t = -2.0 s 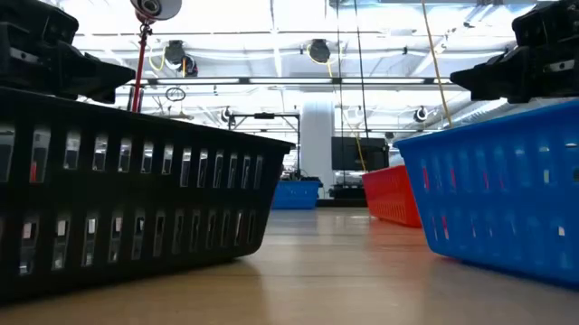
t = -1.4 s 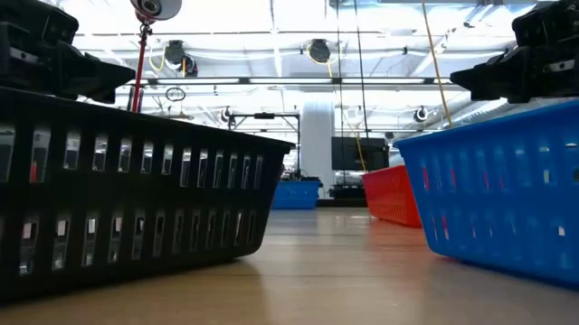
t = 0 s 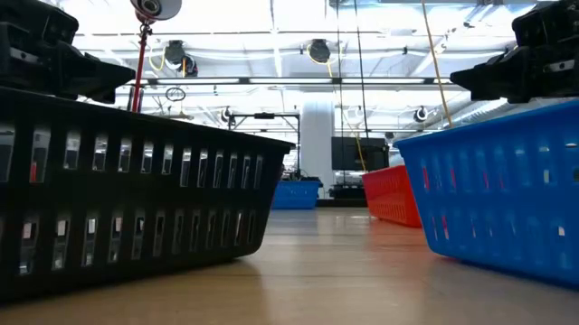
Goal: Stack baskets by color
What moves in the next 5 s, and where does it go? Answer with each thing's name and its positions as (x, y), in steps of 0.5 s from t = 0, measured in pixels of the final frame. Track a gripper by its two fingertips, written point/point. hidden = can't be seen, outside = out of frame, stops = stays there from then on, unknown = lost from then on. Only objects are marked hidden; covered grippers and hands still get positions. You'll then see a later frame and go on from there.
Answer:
robot's left gripper: (132, 74)/(129, 73) (132, 74)/(129, 73) (132, 72)/(130, 71) (132, 71)/(130, 70) (132, 70)/(130, 69) (132, 71)/(130, 69) (132, 64)/(130, 62) (133, 21)/(133, 21) outside outside (244, 7)/(244, 7)
robot's right gripper: (457, 88)/(457, 88) (457, 88)/(457, 88) (457, 88)/(457, 88) (462, 41)/(462, 41) outside outside outside outside outside outside (455, 73)/(453, 76)

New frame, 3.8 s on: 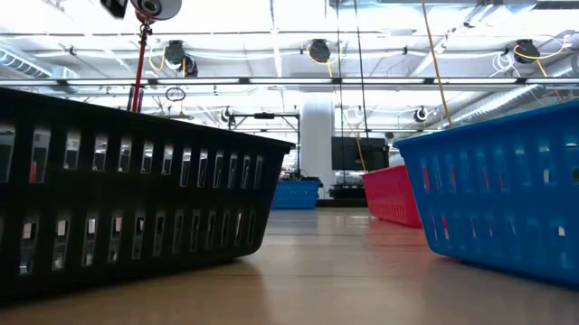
blue plastic basket: hidden hidden hidden hidden hidden hidden hidden hidden hidden (409, 159) (395, 158)
robot's left gripper: outside outside outside (244, 9)/(244, 9) (244, 9)/(243, 8) (243, 10)/(243, 9) (243, 10)/(243, 9) (244, 9)/(244, 8) (248, 6)/(248, 5) (261, 15)/(260, 13) (287, 45)/(287, 45)
robot's right gripper: outside outside (443, 37)/(442, 38) (465, 123)/(459, 124) (474, 162)/(466, 160) (468, 174)/(463, 172) (465, 173)/(464, 173) (458, 173)/(451, 171) (439, 163)/(439, 162) (400, 117)/(400, 117) (390, 114)/(390, 114)

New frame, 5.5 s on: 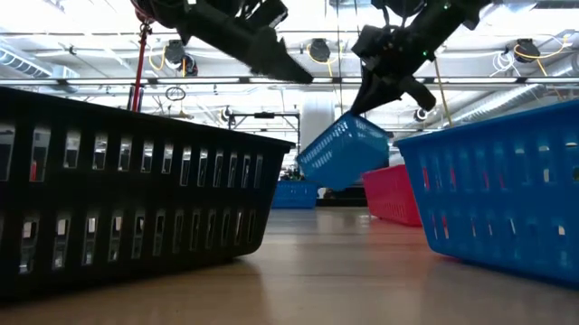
blue plastic basket: (344, 151) (331, 142) (326, 141) (321, 140) (310, 131) (296, 116) (284, 108) (284, 129) (284, 150) (286, 172) (290, 181)
robot's left gripper: (312, 78)/(315, 77) (321, 105)/(320, 104) (316, 117)/(315, 117) (315, 119)/(315, 119) (309, 121)/(309, 121) (303, 100)/(303, 100) (294, 91)/(294, 92) (294, 106)/(294, 106) (296, 149)/(296, 150) (298, 159)/(298, 159) (302, 165)/(302, 166)
robot's right gripper: (356, 109)/(356, 109) (347, 102)/(347, 102) (345, 97)/(345, 97) (344, 96)/(344, 96) (345, 97)/(340, 89) (366, 75)/(364, 64) (390, 57)/(393, 49) stops

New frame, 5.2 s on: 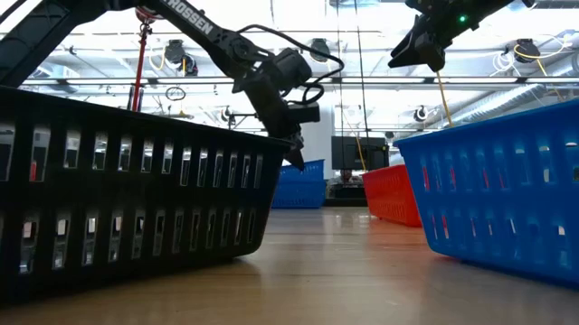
robot's left gripper: (303, 164)/(303, 166) (300, 133)/(304, 138) (264, 77)/(266, 77) (245, 38)/(246, 37) (245, 22)/(245, 20) (243, 24)/(243, 22) (242, 26)/(242, 23) (242, 25)/(242, 23) (242, 26)/(242, 23) (243, 28)/(243, 26) (248, 39)/(248, 37)
robot's right gripper: (392, 61)/(394, 52) (390, 60)/(393, 52) (383, 55)/(384, 51) outside outside outside outside outside outside outside outside

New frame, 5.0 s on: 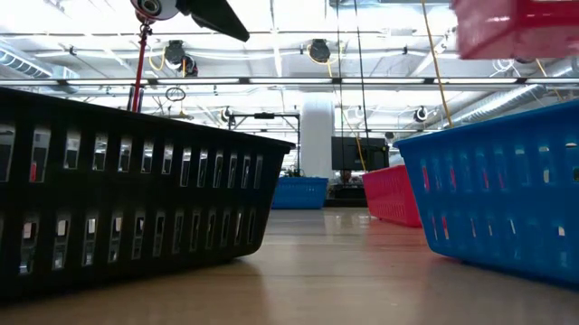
red plastic basket: (529, 20) (491, 51) (453, 83) (430, 113) (430, 139) (429, 166) (429, 183) (430, 185) stops
robot's left gripper: (248, 39)/(248, 37) (248, 39)/(247, 38) (251, 38)/(251, 37) (252, 37)/(252, 36) (254, 35)/(253, 34) (254, 35)/(253, 34) (254, 35)/(253, 34) (254, 35)/(253, 34) (242, 22)/(241, 20) (205, 35)/(203, 33) (204, 57)/(201, 56)
robot's right gripper: outside (493, 34)/(493, 33) (462, 83)/(461, 83) (463, 120)/(463, 119) (472, 131)/(471, 131) (467, 146)/(459, 142) (464, 144)/(454, 140) (459, 125)/(450, 121) (422, 44)/(416, 42) (419, 33)/(414, 34) (422, 47)/(418, 49)

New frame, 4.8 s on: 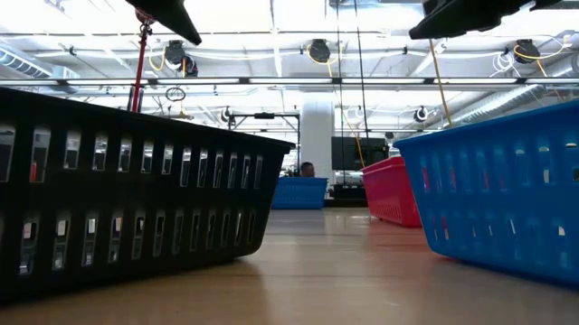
robot's left gripper: (200, 45)/(198, 43) (207, 73)/(205, 73) (195, 116)/(194, 119) (174, 150)/(165, 156) (179, 163)/(168, 169) (178, 171)/(166, 176) (182, 184)/(173, 188) (186, 175)/(185, 176) (198, 126)/(197, 126) (193, 86)/(192, 86) (170, 66)/(169, 67)
robot's right gripper: (419, 33)/(414, 35) (422, 53)/(418, 54) stops

